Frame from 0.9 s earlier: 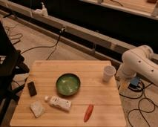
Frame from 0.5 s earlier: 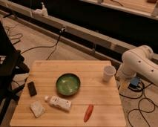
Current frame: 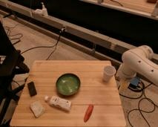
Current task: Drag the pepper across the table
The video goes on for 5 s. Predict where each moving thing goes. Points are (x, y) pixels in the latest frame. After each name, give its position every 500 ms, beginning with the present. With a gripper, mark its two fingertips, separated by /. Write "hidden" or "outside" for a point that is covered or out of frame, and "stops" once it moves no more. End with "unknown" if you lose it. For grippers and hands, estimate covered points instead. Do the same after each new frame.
robot's right gripper: (122, 90)/(119, 75) (122, 90)/(119, 75) (122, 90)/(119, 75) (120, 88)/(116, 74) (112, 91)/(106, 77) (107, 104)/(96, 91) (105, 114)/(91, 104) (102, 117)/(87, 108) (99, 116)/(85, 107) (98, 116)/(85, 107) (95, 112)/(89, 107)

